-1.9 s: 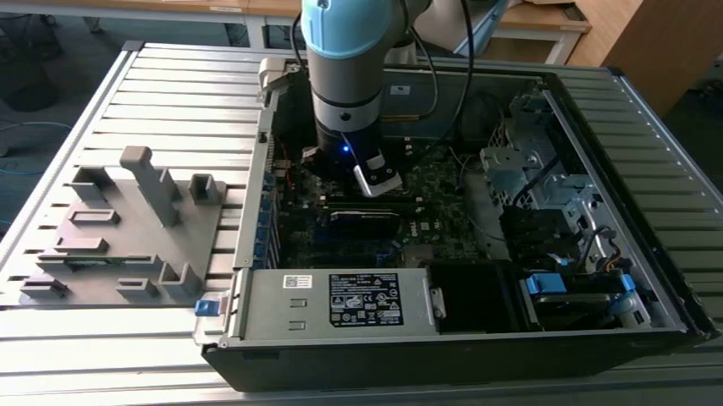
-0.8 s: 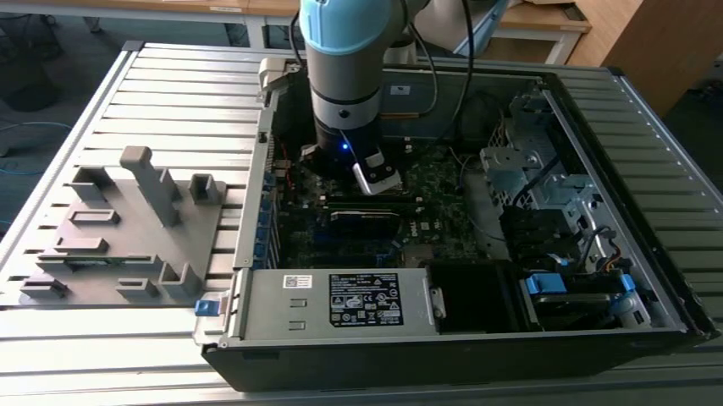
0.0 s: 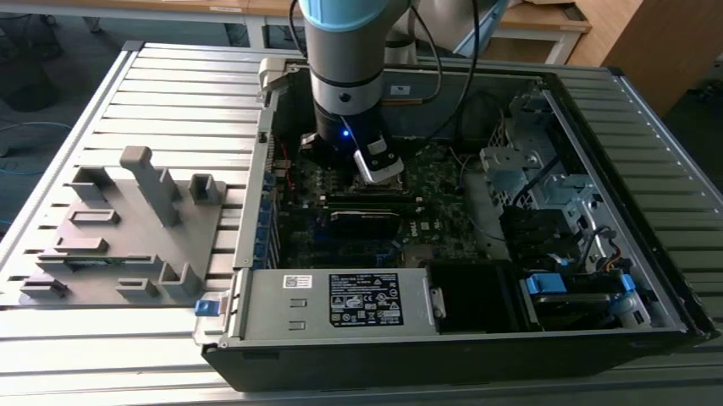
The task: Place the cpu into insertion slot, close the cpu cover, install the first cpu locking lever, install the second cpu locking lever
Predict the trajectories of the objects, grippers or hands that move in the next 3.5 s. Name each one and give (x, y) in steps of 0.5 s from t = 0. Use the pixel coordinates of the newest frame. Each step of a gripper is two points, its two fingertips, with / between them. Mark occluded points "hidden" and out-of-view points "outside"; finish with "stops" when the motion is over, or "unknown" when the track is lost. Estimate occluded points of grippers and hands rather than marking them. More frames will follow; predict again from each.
gripper: (351, 181)/(351, 181) (351, 180)/(351, 180) (357, 180)/(357, 180) (367, 179)/(367, 179) (369, 174)/(369, 174) (369, 170)/(369, 170) (375, 169)/(375, 169) (381, 169)/(380, 169)

